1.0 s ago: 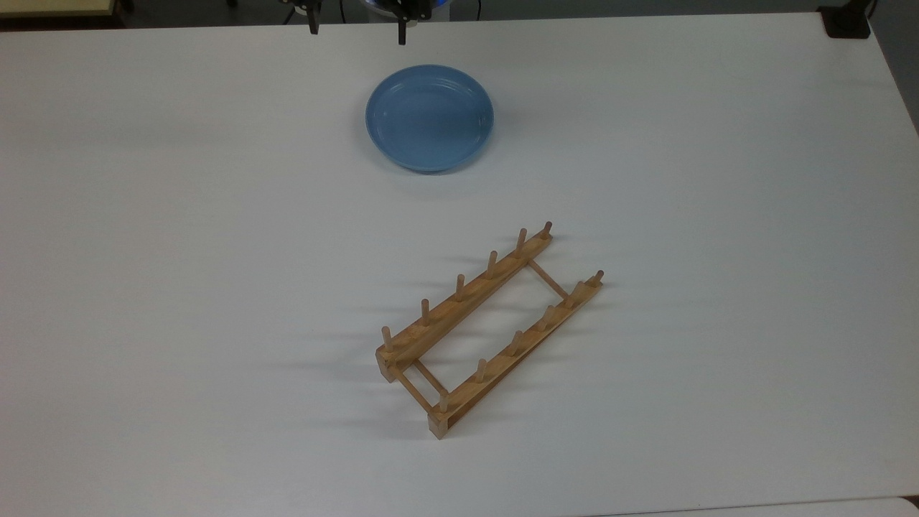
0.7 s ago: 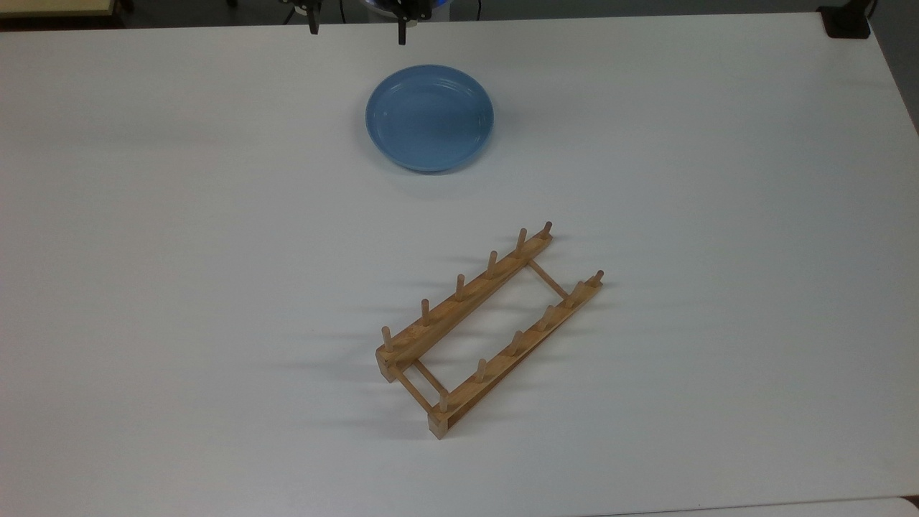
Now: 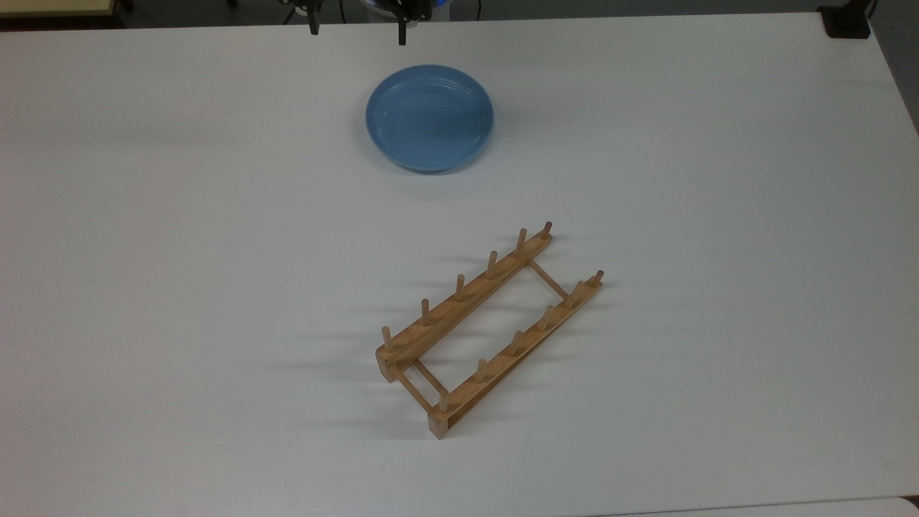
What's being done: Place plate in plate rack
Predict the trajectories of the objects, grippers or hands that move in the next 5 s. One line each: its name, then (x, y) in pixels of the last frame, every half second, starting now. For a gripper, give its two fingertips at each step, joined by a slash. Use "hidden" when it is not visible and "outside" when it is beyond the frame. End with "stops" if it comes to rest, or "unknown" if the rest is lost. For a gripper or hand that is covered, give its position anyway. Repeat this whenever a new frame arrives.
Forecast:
blue plate: (429, 119) (429, 119) (429, 119) (429, 119) (425, 120) (420, 132) (415, 145) (434, 113) (452, 118) (475, 178) (497, 262)
black two-finger gripper: (314, 34)/(402, 45) (325, 64)/(407, 56) (331, 118)/(401, 102) (330, 144)/(391, 129) (340, 154)/(378, 149) (357, 153)/(364, 150) (348, 156)/(356, 153) (357, 117)/(367, 114) (363, 100)/(376, 100) (388, 138)/(400, 137) (420, 201)/(434, 199)

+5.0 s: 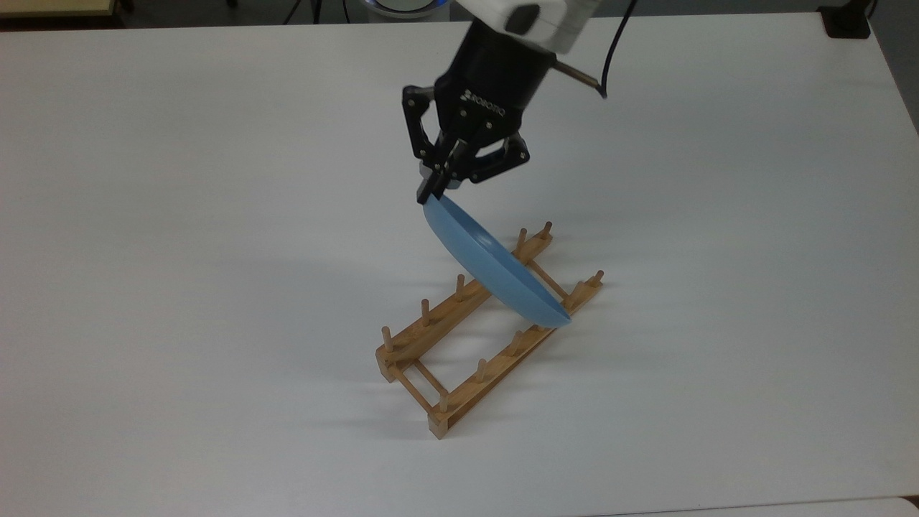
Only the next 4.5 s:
blue plate: (497, 261) (504, 269) (506, 273) (506, 271) (502, 272) (495, 276) stops
black two-finger gripper: (419, 201)/(434, 198) (435, 209)/(443, 212) (437, 213)/(444, 217) (436, 215)/(443, 219) (435, 219)/(444, 225) (436, 226)/(449, 234) (435, 216)/(481, 238) (438, 199)/(511, 234) (445, 143)/(534, 168) (341, 46)/(433, 52)

